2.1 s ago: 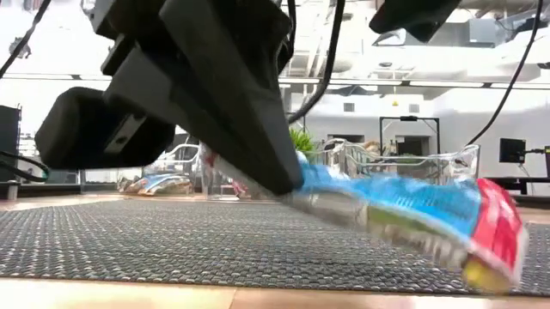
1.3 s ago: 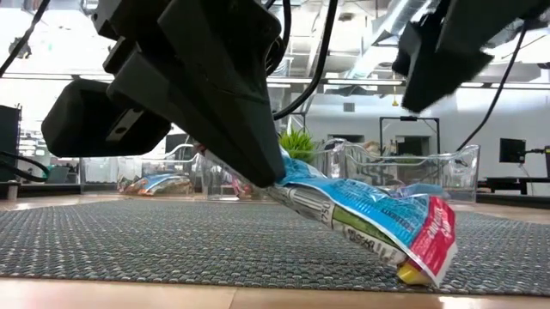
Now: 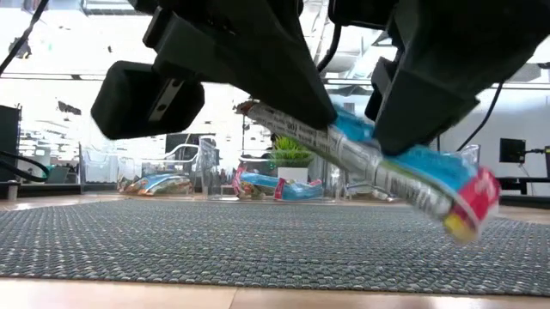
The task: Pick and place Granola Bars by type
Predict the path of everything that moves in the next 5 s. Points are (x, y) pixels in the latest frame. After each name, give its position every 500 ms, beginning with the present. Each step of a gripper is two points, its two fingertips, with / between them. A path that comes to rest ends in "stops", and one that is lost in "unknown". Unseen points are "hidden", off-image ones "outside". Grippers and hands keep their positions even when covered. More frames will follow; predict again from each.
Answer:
blue and red granola bar: (370, 163) (316, 76) (313, 86) (309, 97) (300, 188) stops
robot's left gripper: (331, 121)/(331, 121) (299, 50)/(299, 50) (278, 47)/(278, 47) (279, 37)/(279, 37) (268, 37)/(268, 37) (273, 14)/(273, 14) outside outside outside outside outside
robot's right gripper: (381, 158)/(375, 168) (329, 83)/(327, 91) (307, 58)/(308, 62) (311, 100)/(313, 102) (313, 104)/(319, 109) (332, 46)/(326, 69) outside/(407, 5) outside/(433, 8) (450, 15)/(430, 44) (443, 85)/(428, 103) (449, 91)/(431, 108)

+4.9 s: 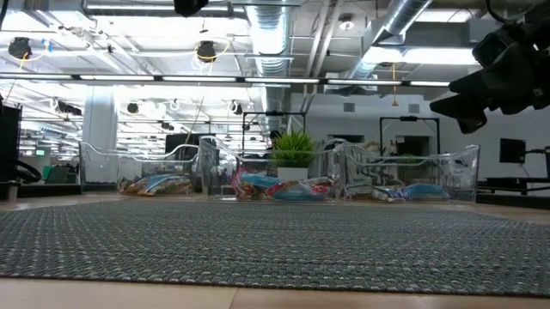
robot's left gripper: outside (194, 43)/(194, 43) (116, 96)/(116, 96) (103, 83)/(103, 83) (80, 48)/(80, 48) (85, 44)/(85, 44) outside outside outside (61, 48)/(61, 48) (116, 37)/(116, 37)

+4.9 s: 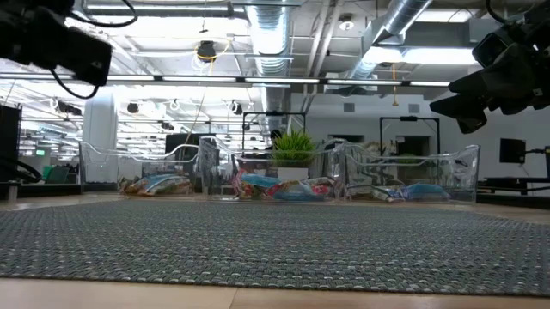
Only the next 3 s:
robot's left gripper: (108, 51)/(108, 51) (124, 30)/(124, 30) (124, 56)/(124, 56) stops

